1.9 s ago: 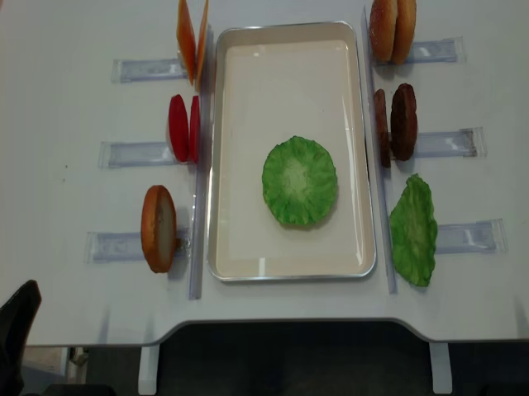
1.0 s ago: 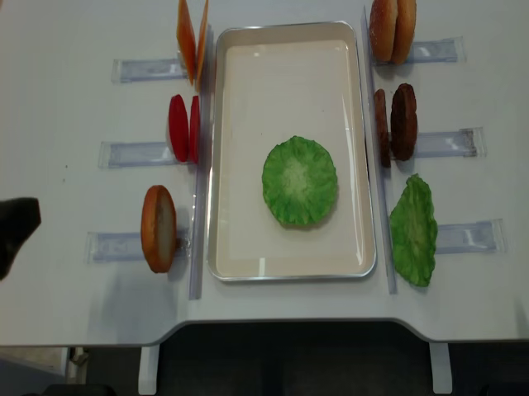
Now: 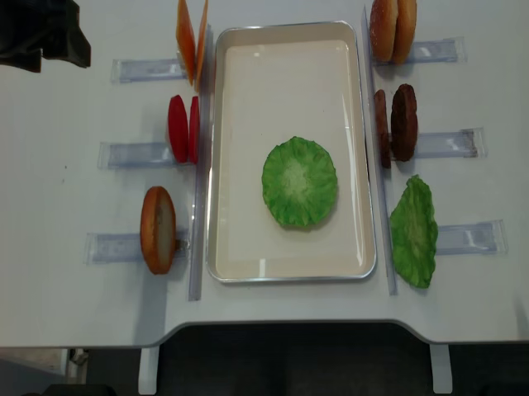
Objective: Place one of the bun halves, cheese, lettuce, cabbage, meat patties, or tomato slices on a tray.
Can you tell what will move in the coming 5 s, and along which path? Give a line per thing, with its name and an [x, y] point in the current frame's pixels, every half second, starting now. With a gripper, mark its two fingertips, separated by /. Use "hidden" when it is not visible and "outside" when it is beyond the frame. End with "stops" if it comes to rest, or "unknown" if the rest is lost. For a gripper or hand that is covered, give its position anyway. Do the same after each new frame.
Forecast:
black robot gripper: [39, 72]/[88, 67] [52, 59]/[98, 56] [70, 67]/[117, 65] [90, 76]/[135, 74] [116, 89]/[161, 88] [143, 103]/[186, 102] [167, 114]/[209, 112] [177, 113]/[217, 110] [180, 110]/[219, 107] [181, 113]/[218, 110] [184, 120]/[212, 119]

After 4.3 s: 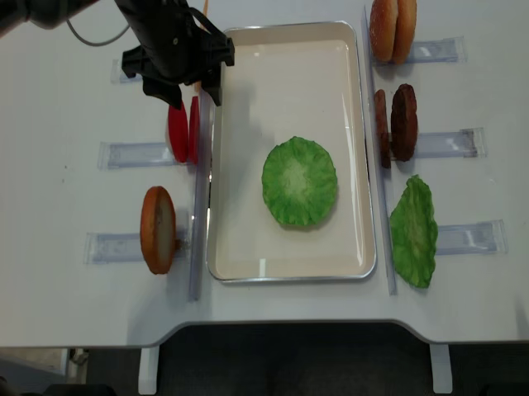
red tomato slice: [194, 130] [194, 130] [194, 130] [194, 130] [193, 130] [194, 122] [208, 96] [239, 116] [270, 137] [296, 155] [303, 164]
black robot gripper: [180, 110]/[220, 106] [183, 117]/[214, 115] [185, 125]/[208, 124] [187, 131]/[200, 131] [190, 132]/[194, 131] [190, 121]/[195, 120] [200, 97]/[205, 95] [228, 119]/[233, 117] [256, 142]/[261, 138] [280, 162]/[285, 158] [288, 170]/[292, 166]

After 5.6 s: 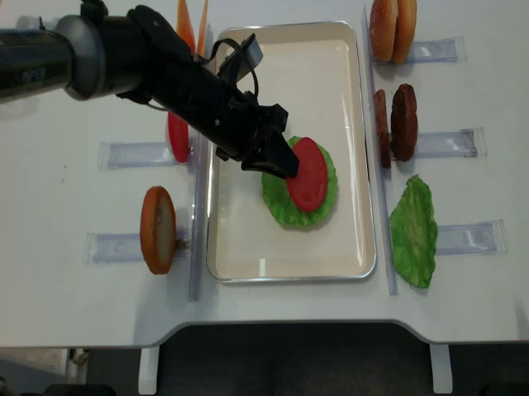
red tomato slice: [307, 174] [307, 177] [303, 180] [298, 184] stops
black robot gripper: [291, 178]/[296, 175] [290, 181]/[296, 178] [279, 186]/[300, 177] [252, 179]/[284, 172] [200, 153]/[238, 156] [150, 126]/[193, 136] [99, 99]/[143, 103] [30, 73]/[69, 72] [0, 124]/[23, 121] [0, 225]/[14, 221] [0, 294]/[18, 289]

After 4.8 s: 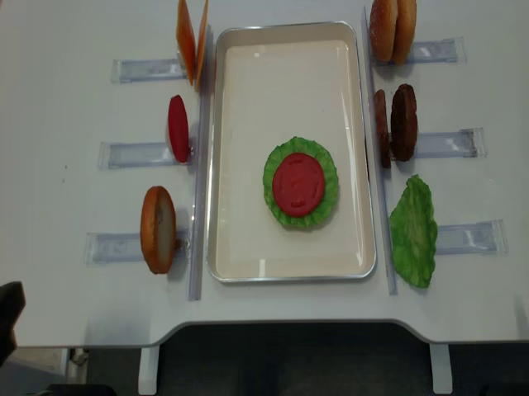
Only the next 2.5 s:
black robot gripper: [0, 288]/[21, 283] [0, 305]/[13, 301] [0, 290]/[18, 286] [0, 279]/[21, 275] [0, 279]/[17, 275] [0, 279]/[12, 275]

